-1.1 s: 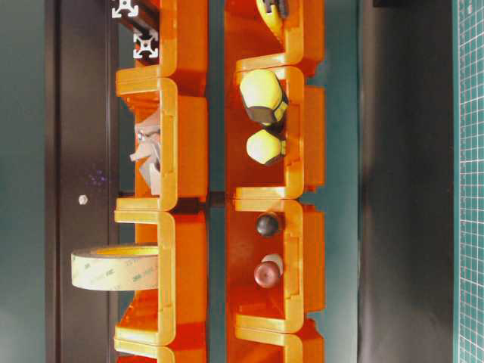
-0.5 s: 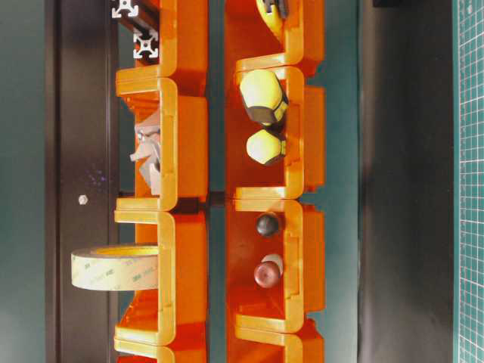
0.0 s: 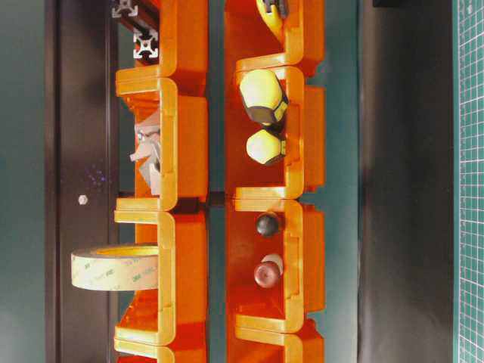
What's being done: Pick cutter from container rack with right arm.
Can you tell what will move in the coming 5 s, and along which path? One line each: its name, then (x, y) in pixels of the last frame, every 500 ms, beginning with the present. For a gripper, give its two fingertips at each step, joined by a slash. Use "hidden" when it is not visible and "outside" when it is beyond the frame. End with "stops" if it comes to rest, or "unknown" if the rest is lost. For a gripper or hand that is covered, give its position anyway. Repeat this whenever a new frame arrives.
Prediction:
yellow utility cutter: (274, 15) (274, 15) (274, 15) (274, 15) (274, 15) (274, 15) (252, 17) (211, 4) (146, 3) (309, 61) (437, 167)
black robot gripper: outside outside outside outside (239, 10)/(280, 4) (260, 20)/(288, 14) (230, 21)/(259, 14) outside outside outside (410, 187)/(460, 156)

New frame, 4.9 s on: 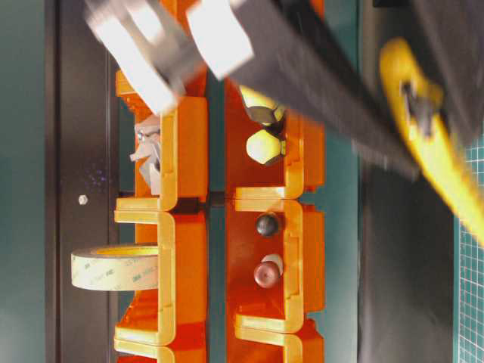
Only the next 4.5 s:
yellow utility cutter: (442, 155) (431, 208) (475, 183) hidden hidden hidden hidden hidden hidden hidden
black robot gripper: (416, 175)/(467, 142) (412, 231)/(446, 206) (474, 207)/(482, 169) (482, 178)/(482, 118) (435, 153)/(465, 99) (352, 121)/(433, 86) outside outside outside outside

